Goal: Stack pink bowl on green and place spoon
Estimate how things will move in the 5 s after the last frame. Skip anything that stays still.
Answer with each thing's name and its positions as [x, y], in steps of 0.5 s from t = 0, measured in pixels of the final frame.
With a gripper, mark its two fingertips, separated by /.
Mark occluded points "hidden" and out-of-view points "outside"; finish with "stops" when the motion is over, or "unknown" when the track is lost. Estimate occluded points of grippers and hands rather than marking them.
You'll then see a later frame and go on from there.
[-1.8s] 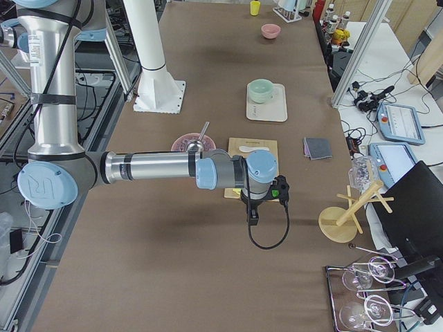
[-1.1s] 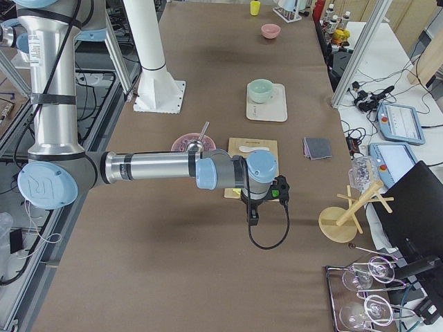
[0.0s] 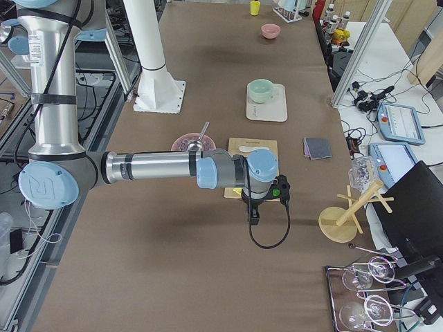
robot's left gripper: outside/[253, 2] outside/[253, 2] outside/[253, 2] outside/[253, 2] outside/[253, 2] outside/[257, 1] [267, 6]/[266, 11] [270, 14]/[269, 20] [267, 19]/[266, 25] [264, 25]/[263, 30] [261, 28]/[261, 29]
robot's right gripper: [248, 196]/[251, 219] [248, 196]/[251, 219] [248, 196]/[251, 220] [248, 196]/[251, 219] [248, 196]/[251, 220] [248, 196]/[251, 220] [252, 193]/[254, 216] [255, 189]/[257, 213] stops

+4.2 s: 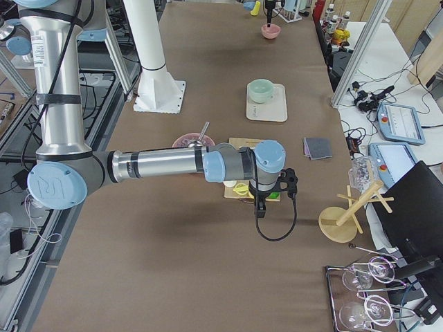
small pink bowl: [271, 31] [269, 31] [267, 31] [272, 26] [276, 23] [280, 21] [281, 32] [281, 45] [281, 54] [281, 55] [279, 59]
white spoon: [253, 149] hidden hidden hidden hidden [253, 149] [253, 149] [253, 149] [253, 149] [254, 149] [262, 144]
robot's left gripper: [265, 22]/[265, 28] [262, 26]/[262, 30] [262, 28]/[262, 28] [270, 15]/[270, 15] [274, 9]/[275, 10] [274, 15]/[274, 16] [271, 38]/[271, 39] [271, 49]/[271, 50] [272, 51]/[272, 52] [272, 52]/[272, 52] [271, 56]/[271, 56]
robot's right gripper: [256, 189]/[258, 212] [256, 189]/[258, 212] [256, 188]/[258, 212] [259, 176]/[261, 199] [269, 146]/[270, 165] [267, 133]/[268, 148] [262, 137]/[263, 150] [260, 143]/[262, 155] [259, 146]/[260, 155] [262, 149]/[262, 152] [270, 143]/[270, 146]

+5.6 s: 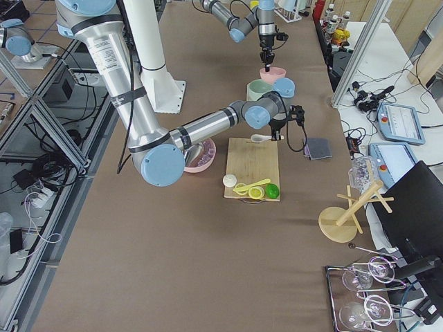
small pink bowl: [273, 75] [268, 75] [263, 75] [261, 77] [261, 80] [261, 82] stops
white spoon: [265, 138] [266, 137] [266, 136] [267, 136] [267, 136] [267, 136] [267, 136] [267, 121] [267, 101] [268, 81] [266, 77]
robot's left gripper: [262, 73]/[263, 73] [256, 72]/[256, 72] [256, 73]/[256, 73] [258, 76]/[258, 76] [256, 79]/[256, 79] [256, 79]/[256, 79] [256, 78]/[257, 79] [261, 70]/[264, 72] [271, 44]/[273, 47] [267, 28]/[269, 30] [265, 25]/[267, 28]
robot's right gripper: [273, 137]/[273, 140] [274, 136]/[274, 139] [274, 136]/[274, 139] [274, 136]/[274, 139] [274, 136]/[274, 139] [274, 136]/[274, 139] [274, 136]/[274, 139] [277, 126]/[277, 128] [278, 91]/[278, 93] [274, 80]/[273, 83] [272, 76]/[272, 78]

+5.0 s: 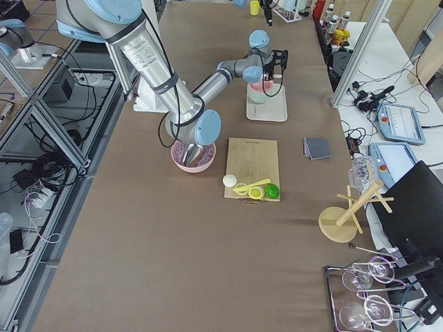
white spoon: [266, 77] [266, 83] [266, 86] hidden hidden hidden hidden [267, 86] stops
robot's left gripper: [265, 25]/[267, 28] [265, 26]/[267, 29] [266, 26]/[268, 29] [267, 21]/[270, 24] [266, 19]/[269, 22] [264, 5]/[265, 9] outside/[260, 1] outside outside stops
robot's right gripper: [272, 75]/[272, 78] [274, 75]/[274, 79] [276, 69]/[274, 84] [277, 80]/[277, 94] [278, 120]/[285, 133] [266, 170]/[275, 186] [252, 190]/[258, 211] [248, 191]/[254, 213] [243, 198]/[246, 221] [239, 200]/[241, 224] [239, 200]/[241, 224]

